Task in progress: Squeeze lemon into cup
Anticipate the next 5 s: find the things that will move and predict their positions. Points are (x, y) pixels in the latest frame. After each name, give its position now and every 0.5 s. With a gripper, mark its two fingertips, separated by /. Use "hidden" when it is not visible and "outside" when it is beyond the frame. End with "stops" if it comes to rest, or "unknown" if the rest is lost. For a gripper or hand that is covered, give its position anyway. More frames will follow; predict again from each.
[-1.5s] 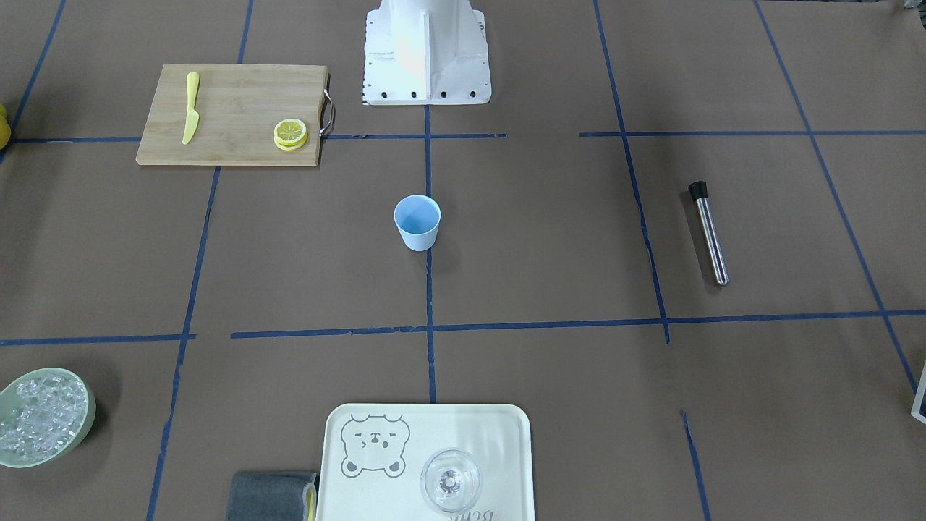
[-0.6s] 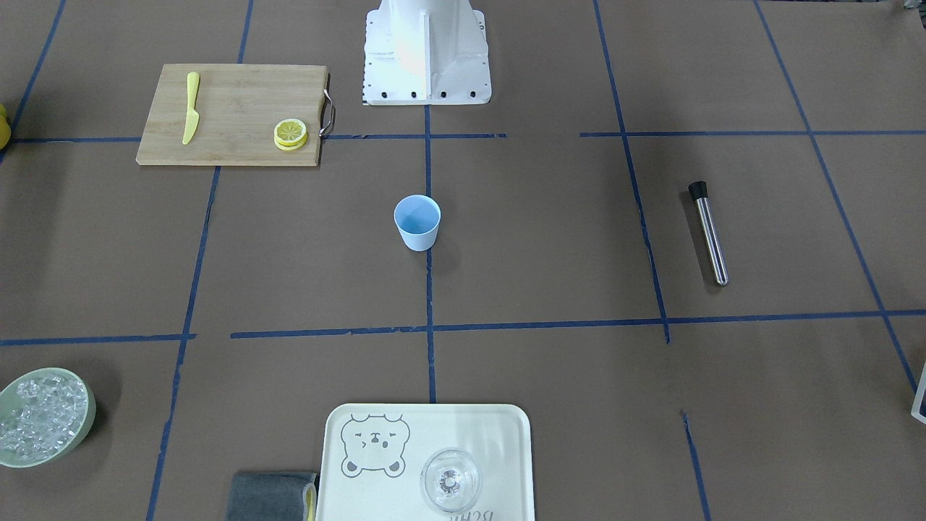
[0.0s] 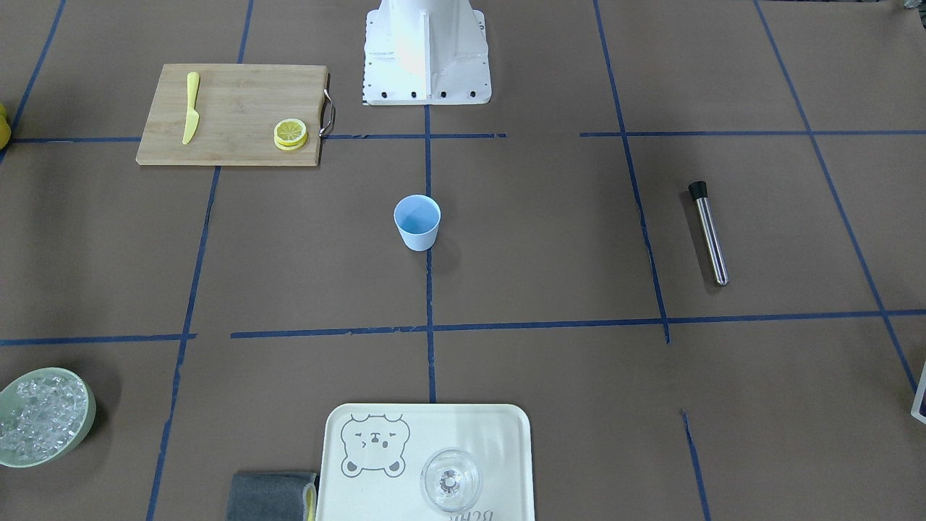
robot's right gripper: outside (79, 213)/(18, 215) (211, 166)/(157, 168) (288, 140)/(239, 141) (304, 135)/(259, 137) (311, 136)/(267, 139) stops

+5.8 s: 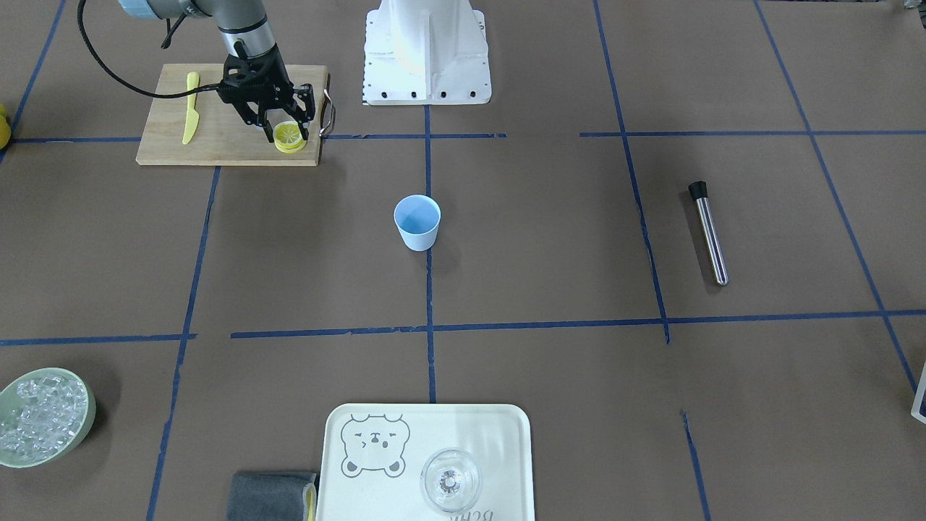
lemon slice: (287, 132) (287, 135) (287, 137) (287, 140) (282, 143) (280, 147) (329, 169) (378, 190) (413, 208) (414, 215) (416, 222)
robot's right gripper: (304, 139)/(274, 141) (305, 137)/(276, 139) (300, 139)/(279, 140) (299, 141)/(277, 143) (301, 139)/(278, 141) (294, 148)/(269, 149) (341, 156)/(314, 157) (406, 189)/(377, 188) (428, 212)/(398, 211) (431, 211)/(394, 209) (431, 202)/(378, 201)

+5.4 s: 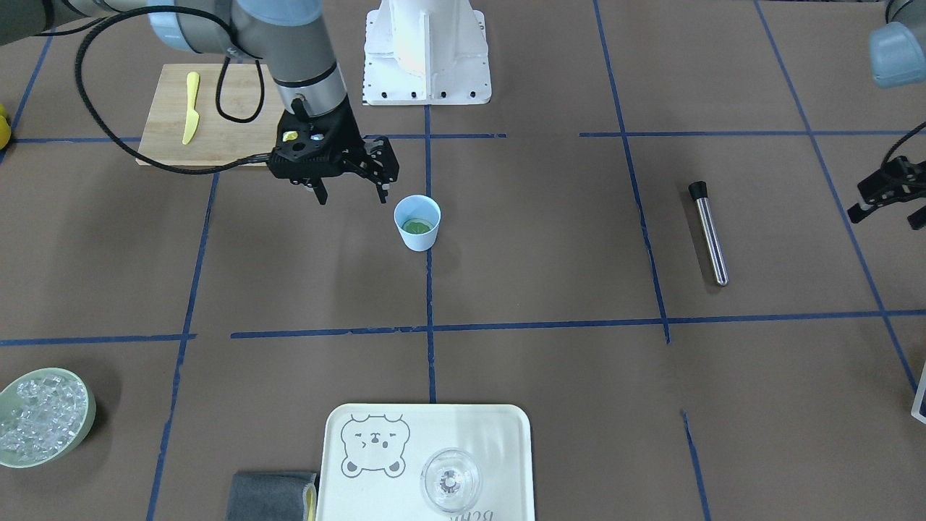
robot's left gripper: (910, 226)/(854, 219) (816, 212)/(762, 207) (767, 229)/(715, 225) (756, 244)/(707, 240) (750, 249)/(701, 246) (745, 251)/(697, 249) (747, 254)/(699, 252) (742, 255)/(700, 254) (728, 256)/(706, 256) stops
robot's right gripper: (382, 200)/(327, 201) (310, 215)/(251, 219) (261, 216)/(200, 221) (254, 204)/(192, 212) (255, 203)/(193, 211) (254, 203)/(192, 211) (254, 203)/(191, 211) (253, 201)/(190, 210) (248, 201)/(185, 209) stops

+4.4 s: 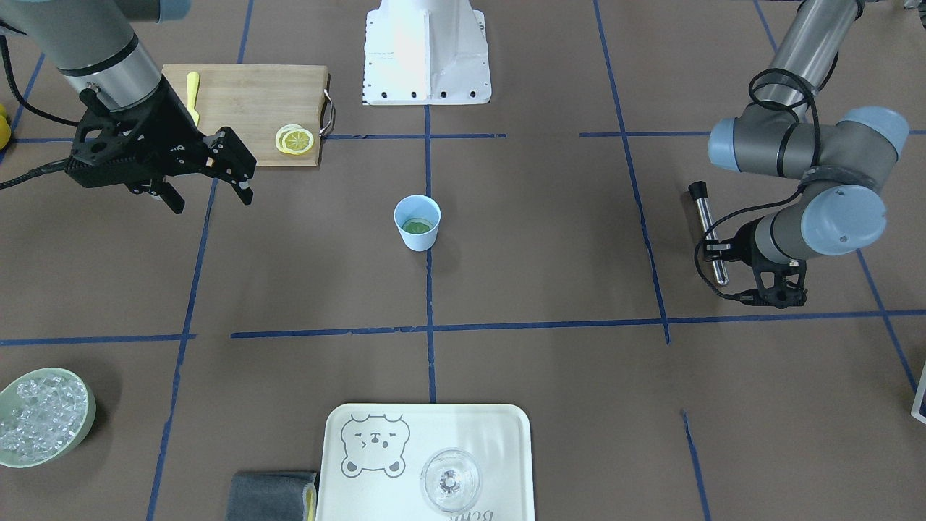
steel muddler with black tip: (709, 233) (715, 232) (722, 232) (733, 237) (748, 246) (708, 245) (630, 236) (555, 226) (499, 203) (443, 179) (419, 173)
robot's left gripper: (728, 257)/(705, 256) (727, 259)/(707, 259) (725, 258)/(710, 258) (766, 264)/(749, 263) (800, 274)/(777, 274) (759, 265)/(733, 261) (669, 259)/(643, 252) (574, 218)/(549, 213) (501, 152)/(478, 145) (446, 146)/(423, 140) (428, 167)/(407, 161)
robot's right gripper: (247, 200)/(185, 208) (246, 198)/(184, 206) (242, 197)/(179, 206) (237, 194)/(174, 202) (230, 190)/(167, 198) (192, 197)/(129, 203) (83, 224)/(14, 229) outside outside outside outside

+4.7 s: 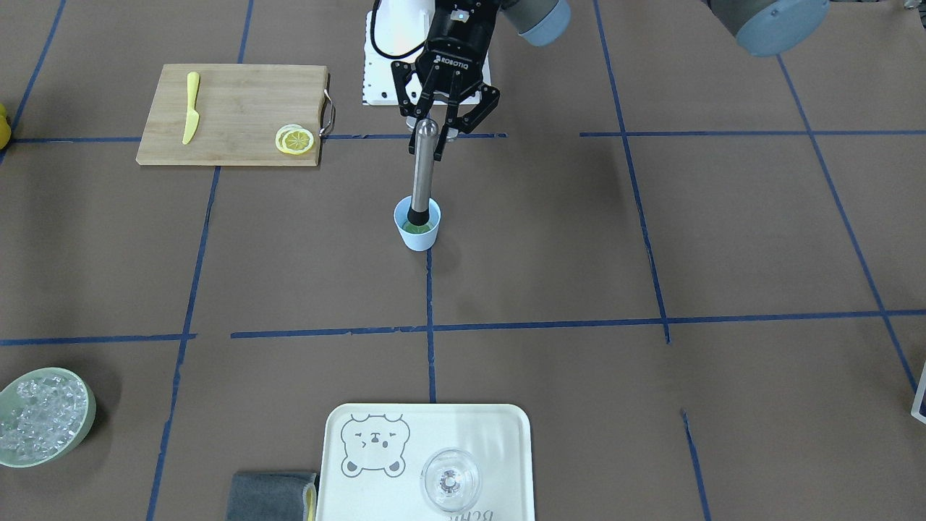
steel muddler with black tip: (422, 171) (417, 174) (412, 177) (414, 180) (418, 182) (417, 190) (417, 193) (417, 191) (417, 189) (421, 167) (439, 158)
robot's left gripper: (434, 158)/(413, 153) (426, 169)/(405, 163) (419, 170)/(400, 164) (420, 169)/(402, 163) (424, 174)/(406, 169) (422, 183)/(404, 177) (423, 188)/(406, 183) (424, 192)/(407, 187) (422, 180)/(404, 175) (414, 142)/(396, 134) (432, 133)/(415, 122)

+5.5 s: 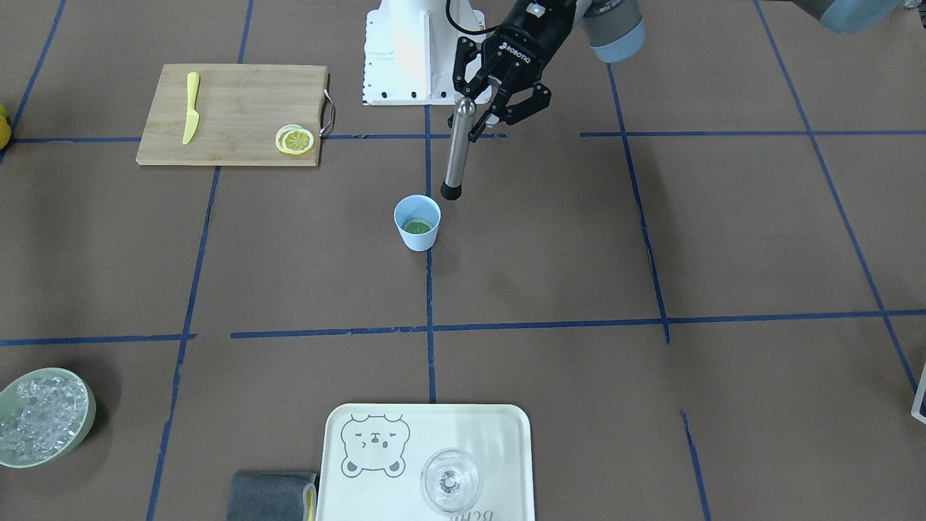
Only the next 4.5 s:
steel muddler with black tip: (457, 149) (501, 156) (543, 162) (566, 161) (590, 160) hidden hidden (734, 205) (722, 213) (709, 222)
robot's left gripper: (466, 138)/(449, 127) (516, 168)/(498, 160) (551, 164)/(531, 156) (563, 166)/(545, 161) (591, 173)/(574, 170) (618, 175)/(602, 174) (658, 194)/(642, 192) (739, 227)/(722, 228) (754, 232)/(738, 235) (725, 249)/(709, 250)

